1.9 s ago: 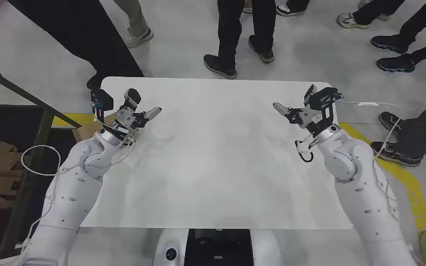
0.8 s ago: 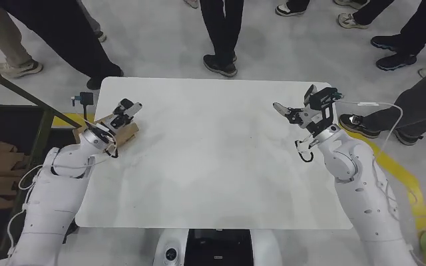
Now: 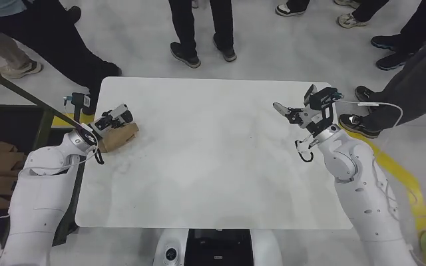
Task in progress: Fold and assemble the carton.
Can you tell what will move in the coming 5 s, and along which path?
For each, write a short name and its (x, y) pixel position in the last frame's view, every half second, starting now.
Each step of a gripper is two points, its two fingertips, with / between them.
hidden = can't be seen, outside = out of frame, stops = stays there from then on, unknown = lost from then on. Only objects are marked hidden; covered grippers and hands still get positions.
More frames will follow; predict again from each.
brown cardboard carton: (109, 130) (109, 130) (109, 130) (109, 130) (109, 130) (108, 129) (109, 123) (125, 114) (169, 122) (183, 126) (183, 126)
robot's left gripper: (130, 112)/(125, 106) (103, 109)/(90, 98) (61, 117)/(39, 102) (63, 137)/(56, 116) (76, 142)/(73, 123) (81, 131)/(80, 126) (71, 114)/(71, 114) (94, 94)/(94, 94) (145, 94)/(145, 94) (163, 96)/(163, 96) (163, 96)/(163, 96)

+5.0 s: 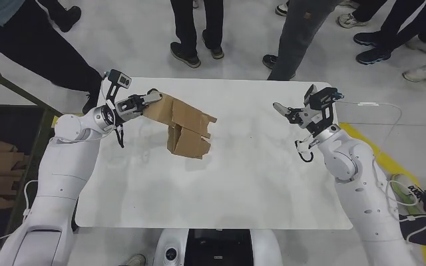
brown cardboard carton: (183, 126) (182, 126) (183, 128) (186, 130) (190, 133) (193, 137) (190, 138) (189, 139) (194, 128) (210, 102) (208, 102)
robot's left gripper: (163, 96)/(163, 96) (163, 96)/(163, 96) (161, 97)/(160, 97) (168, 97)/(168, 97) (172, 99)/(172, 99) (177, 103)/(176, 103) (173, 101)/(173, 101) (173, 101)/(173, 101) (172, 100)/(150, 86) (177, 105)/(159, 94) (193, 116)/(185, 107)
robot's right gripper: (272, 107)/(304, 88) (270, 108)/(302, 89) (244, 128)/(255, 109) (228, 138)/(231, 127) (225, 140)/(227, 130) (215, 147)/(209, 139) (211, 139)/(206, 137) (209, 138)/(208, 138) (214, 129)/(213, 129) (227, 109)/(227, 109) (225, 108)/(225, 108)

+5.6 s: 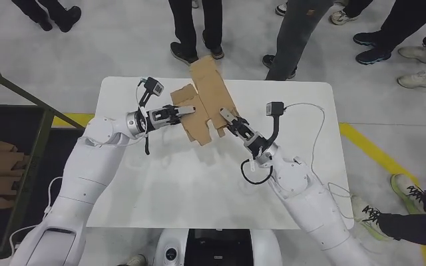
brown cardboard carton: (206, 102) (189, 105) (198, 132) (201, 142) (202, 142) (210, 125) (222, 101) (221, 100) (223, 100) (221, 100) (204, 114)
robot's left gripper: (196, 109)/(196, 109) (179, 110)/(179, 110) (186, 134)/(186, 134) (190, 143)/(190, 143) (191, 145)/(191, 145) (186, 122)/(182, 121) (183, 97)/(174, 93) (190, 98)/(184, 95) (194, 97)/(190, 93) (195, 91)/(195, 91) (182, 100)/(182, 100)
robot's right gripper: (221, 110)/(221, 110) (240, 114)/(231, 115) (237, 131)/(229, 130) (228, 141)/(221, 138) (217, 142)/(217, 142) (227, 122)/(227, 122) (237, 104)/(237, 104) (231, 108)/(231, 108) (232, 109)/(232, 109) (232, 110)/(231, 110) (255, 109)/(242, 112)

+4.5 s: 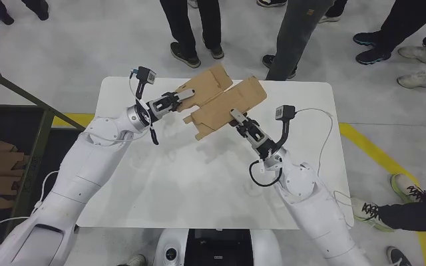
brown cardboard carton: (221, 100) (204, 114) (199, 128) (199, 135) (200, 137) (201, 136) (204, 131) (205, 130) (204, 131) stops
robot's left gripper: (195, 91)/(195, 91) (182, 100)/(182, 100) (179, 113)/(179, 113) (183, 120)/(183, 120) (184, 120)/(184, 120) (185, 120)/(185, 120) (177, 115)/(167, 114) (174, 118)/(157, 113) (174, 119)/(156, 116) (177, 117)/(162, 114) (179, 115)/(172, 113)
robot's right gripper: (232, 110)/(231, 110) (255, 109)/(242, 112) (241, 140)/(232, 135) (233, 150)/(224, 145) (222, 148)/(220, 147) (221, 148)/(221, 148) (224, 143)/(224, 143) (226, 142)/(225, 142) (224, 143)/(224, 143) stops

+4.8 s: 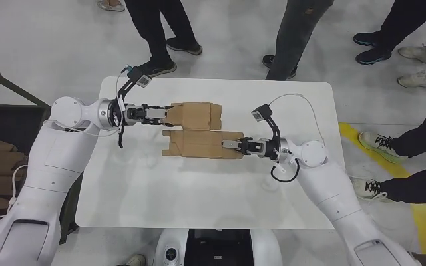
brown cardboard carton: (202, 132) (202, 131) (198, 130) (195, 131) (199, 136) (203, 138) (207, 139) stops
robot's left gripper: (178, 117)/(165, 114) (180, 113)/(178, 112) (179, 113)/(179, 113) (183, 120)/(183, 120) (189, 128)/(189, 128) (188, 127)/(188, 127) (190, 129)/(190, 129) (192, 127)/(185, 124) (191, 130)/(168, 121) (197, 132)/(177, 123) (190, 126)/(166, 116)
robot's right gripper: (221, 143)/(221, 143) (221, 142)/(221, 142) (230, 136)/(225, 135) (249, 132)/(232, 125) (235, 139)/(219, 133) (221, 135)/(209, 135) (209, 134)/(208, 134) (212, 130)/(212, 130) (209, 132)/(209, 132) (204, 136)/(204, 136) (214, 128)/(214, 128)

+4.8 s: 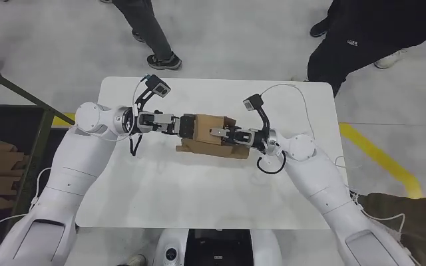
brown cardboard carton: (211, 136) (207, 144) (205, 147) (212, 135) (216, 128) (216, 122) (213, 120) (212, 119) (213, 121) (215, 126) (210, 128)
robot's left gripper: (194, 128)/(172, 119) (188, 125)/(166, 115) (189, 125)/(171, 117) (188, 123)/(170, 116) (192, 131)/(176, 124) (197, 135)/(182, 127) (200, 140)/(185, 132) (198, 137)/(183, 128) (188, 129)/(165, 115) (180, 123)/(160, 109) (188, 130)/(166, 115)
robot's right gripper: (210, 131)/(210, 131) (210, 138)/(210, 138) (201, 147)/(201, 147) (211, 131)/(211, 131) (216, 121)/(216, 121) (217, 115)/(217, 115) (214, 116)/(214, 116) (209, 122)/(209, 122) (219, 115)/(219, 115) (218, 122)/(218, 122) (212, 127)/(212, 127)

